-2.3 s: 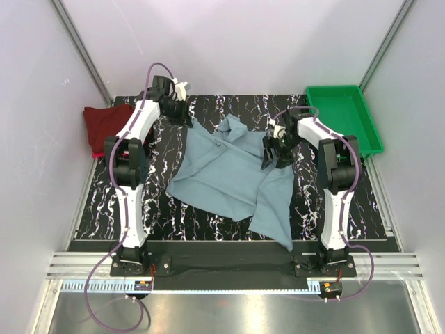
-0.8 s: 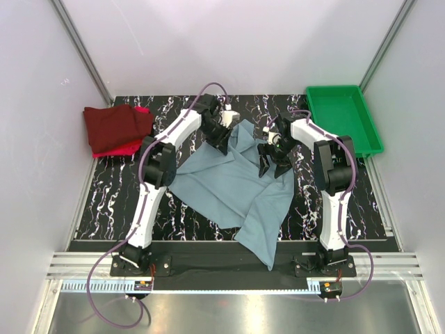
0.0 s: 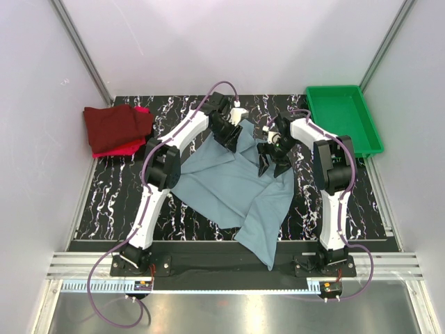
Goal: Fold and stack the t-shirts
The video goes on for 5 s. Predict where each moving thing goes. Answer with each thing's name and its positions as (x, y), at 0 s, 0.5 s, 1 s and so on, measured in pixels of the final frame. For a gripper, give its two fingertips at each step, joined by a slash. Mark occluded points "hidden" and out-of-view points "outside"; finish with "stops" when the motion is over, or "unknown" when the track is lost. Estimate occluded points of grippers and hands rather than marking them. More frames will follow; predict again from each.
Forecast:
grey-blue t-shirt: (238, 184) (238, 184) (238, 184) (238, 184) (238, 184) (238, 184) (237, 182) (236, 176) (242, 160) (241, 159) (239, 172)
robot's left gripper: (231, 148)/(236, 152) (229, 150)/(234, 153) (231, 157)/(231, 158) (218, 144)/(218, 144) (209, 145)/(209, 145) (210, 151)/(210, 151) (214, 153)/(214, 153) (212, 147)/(212, 147) (182, 104)/(182, 104) (179, 98)/(179, 98) (176, 115)/(176, 115)
robot's right gripper: (260, 176)/(274, 177) (260, 175)/(274, 176) (259, 174)/(273, 175) (255, 158)/(269, 158) (245, 131)/(256, 131) (250, 121)/(260, 124) (240, 128)/(246, 129) (248, 130)/(248, 130) (295, 78)/(295, 78) (286, 96)/(286, 96) (230, 134)/(230, 134)

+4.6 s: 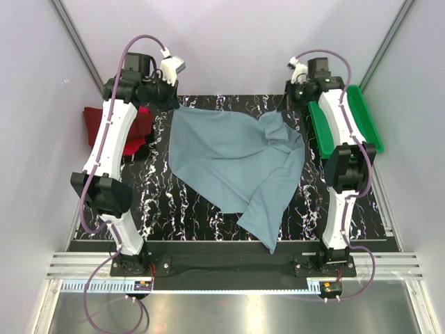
grey-blue t-shirt: (240, 162) (238, 176) (238, 177) (238, 177) (238, 177) (238, 177) (238, 177) (234, 169) (234, 152) (237, 146) (237, 153)
robot's left gripper: (179, 105)/(179, 105) (176, 116)/(176, 116) (180, 120)/(180, 120) (183, 117)/(183, 117) (171, 117)/(171, 117) (170, 116)/(170, 116) (171, 116)/(171, 116) (169, 109)/(169, 109) (163, 91)/(163, 91) (141, 72)/(141, 72) (120, 115)/(120, 115)
robot's right gripper: (277, 110)/(277, 110) (233, 131)/(233, 131) (271, 131)/(282, 130) (235, 130)/(243, 123) (232, 153)/(238, 145) (231, 150)/(236, 142) (237, 144)/(238, 143) (243, 130)/(243, 130) (303, 66)/(303, 66) (333, 63)/(333, 63) (388, 103)/(388, 103)

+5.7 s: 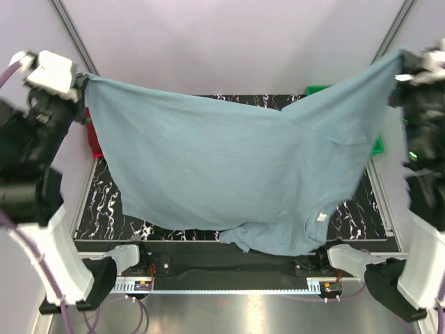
grey-blue t-shirt: (238, 164) (237, 154) (238, 126) (274, 124) (265, 160) (238, 181) (237, 160) (240, 152) (241, 158) (244, 158) (247, 156)
robot's left gripper: (87, 74)/(87, 74) (144, 116)/(144, 116) (141, 79)/(141, 79) (112, 82)/(112, 82) (99, 82)/(99, 82) (141, 113)/(141, 113) (145, 105)/(145, 105) (154, 116)/(154, 116) (156, 124)/(156, 124) (156, 134)/(156, 134) (137, 127)/(137, 127)
robot's right gripper: (406, 49)/(406, 49) (327, 80)/(327, 80) (339, 44)/(339, 44) (433, 62)/(433, 62) outside (330, 69)/(330, 69) (314, 57)/(314, 57) (305, 102)/(305, 102) (306, 111)/(306, 111) (313, 114)/(313, 114) (362, 90)/(362, 90)

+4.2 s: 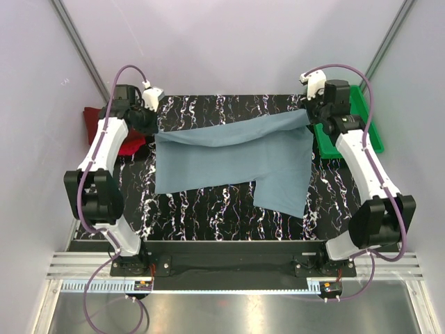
grey-blue t-shirt: (242, 159) (245, 157) (251, 168) (261, 198) (253, 198) (234, 181) (234, 174) (234, 171) (234, 167) (234, 165) (234, 162)
robot's left gripper: (158, 131)/(158, 131) (149, 131)/(149, 131) (120, 121)/(120, 121) (41, 126)/(41, 126) (88, 87)/(88, 87) (136, 110)/(136, 110) (152, 120)/(152, 120) (154, 112)/(154, 112) (157, 106)/(157, 106) (154, 106)/(154, 106) (151, 104)/(151, 104)
robot's right gripper: (311, 110)/(311, 110) (326, 109)/(326, 109) (406, 94)/(406, 94) outside outside (321, 82)/(321, 82) (307, 94)/(307, 94) (305, 74)/(305, 74) (298, 74)/(298, 74) (299, 67)/(299, 67) (298, 65)/(298, 65)

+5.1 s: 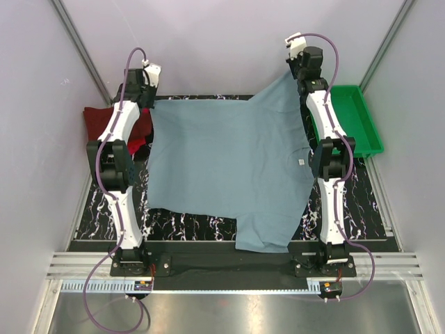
grey-blue t-shirt: (234, 161) (233, 159) (232, 157) (230, 156) (230, 160) (231, 167) (231, 174) (232, 175) (232, 170) (232, 164) (233, 158)
robot's left gripper: (150, 101)/(150, 101) (148, 99)/(148, 99) (144, 101)/(144, 101) (143, 96)/(143, 96) (143, 99)/(143, 99) (143, 112)/(143, 112) (143, 123)/(143, 123) (139, 129)/(139, 129) (141, 135)/(141, 135) (145, 109)/(145, 109) (153, 94)/(153, 94)
robot's right gripper: (297, 64)/(297, 64) (296, 66)/(296, 66) (296, 73)/(296, 73) (297, 60)/(297, 60) (295, 69)/(295, 69) (299, 92)/(299, 92) (300, 119)/(300, 119) (305, 122)/(305, 122) (308, 129)/(308, 129) (311, 98)/(311, 98) (317, 80)/(317, 80)

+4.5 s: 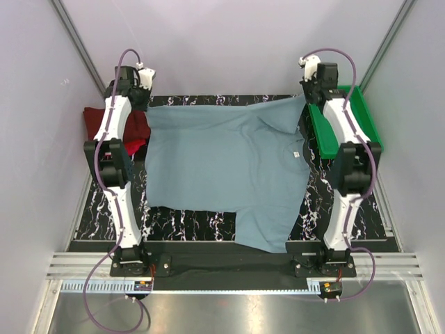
grey-blue t-shirt: (232, 164) (234, 158) (234, 153) (233, 152) (234, 156) (235, 161) (235, 165) stops
robot's left gripper: (146, 108)/(146, 108) (153, 94)/(153, 94) (148, 94)/(148, 94) (142, 96)/(142, 96) (145, 116)/(145, 116) (143, 108)/(143, 108) (146, 122)/(146, 122) (149, 136)/(150, 136) (149, 139)/(153, 140) (164, 109)/(169, 110) (181, 137)/(185, 137)
robot's right gripper: (310, 95)/(310, 95) (317, 82)/(317, 82) (320, 72)/(320, 72) (310, 78)/(310, 78) (310, 95)/(310, 95) (317, 95)/(317, 95) (315, 122)/(315, 122) (312, 133)/(312, 133) (302, 143)/(306, 141) (287, 129)/(293, 127) (275, 128)/(281, 126)

